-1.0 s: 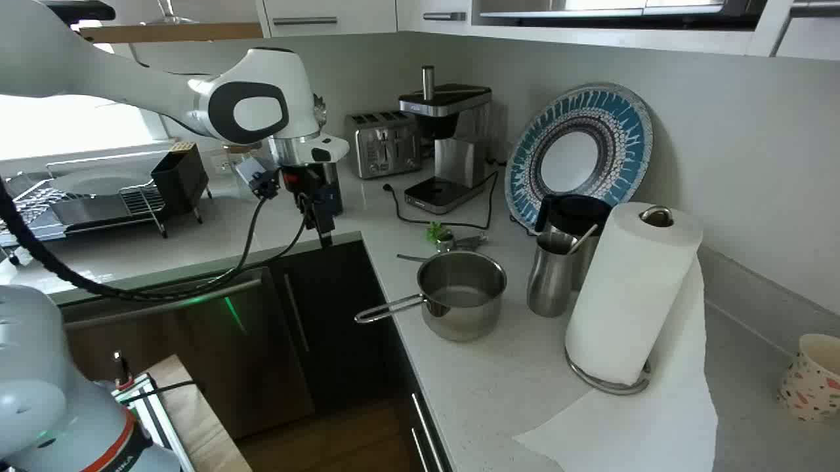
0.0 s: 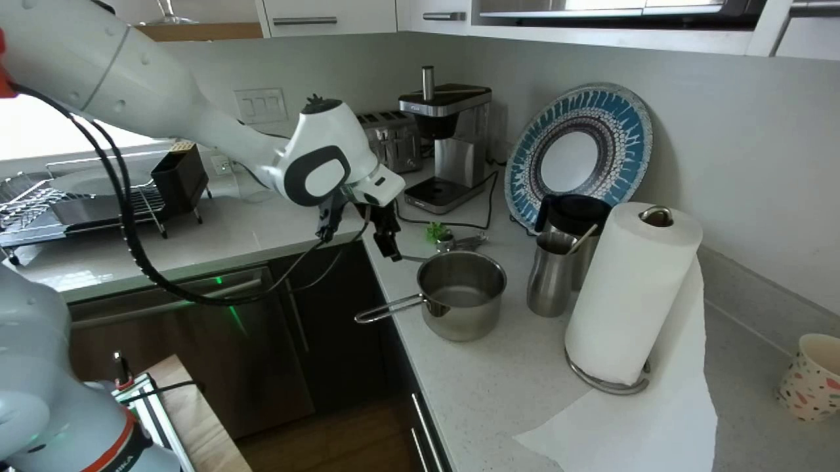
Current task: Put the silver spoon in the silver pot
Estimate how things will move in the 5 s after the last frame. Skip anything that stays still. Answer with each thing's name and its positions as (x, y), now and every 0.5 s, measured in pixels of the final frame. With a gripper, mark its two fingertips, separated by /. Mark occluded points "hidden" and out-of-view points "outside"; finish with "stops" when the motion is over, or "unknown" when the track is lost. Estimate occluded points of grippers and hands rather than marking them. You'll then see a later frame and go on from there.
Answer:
silver spoon: (427, 261) (427, 261) (427, 261) (427, 261) (427, 261) (427, 254) (421, 223) (412, 189) (414, 192) (426, 212) (438, 232)
gripper: (398, 258)/(396, 232) (405, 264)/(405, 238) (419, 270)/(420, 247) (426, 261)/(427, 251) (430, 268)/(432, 256) (432, 263)/(432, 261) (427, 225)/(427, 223) (416, 187)/(416, 185) (427, 191)/(427, 189) (446, 230)/(446, 228) (435, 231)/(436, 228)

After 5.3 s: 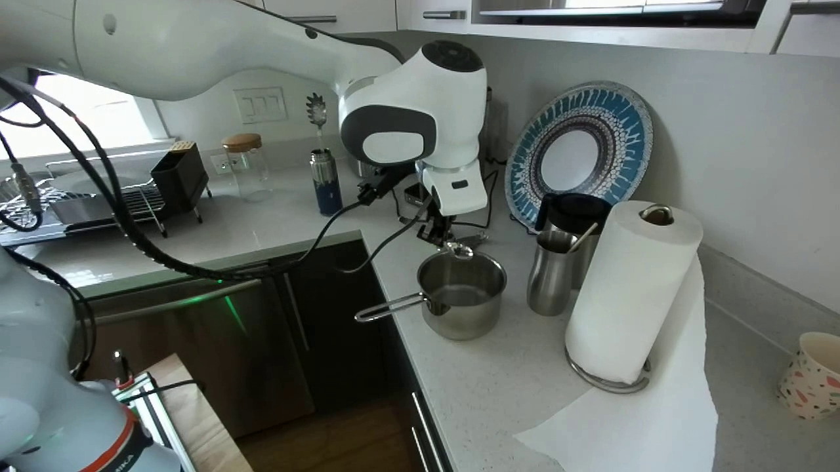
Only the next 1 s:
silver spoon: (445, 243) (447, 257) (454, 279)
gripper: (438, 247)/(441, 244) (448, 266)/(450, 263) (443, 276)/(446, 272)

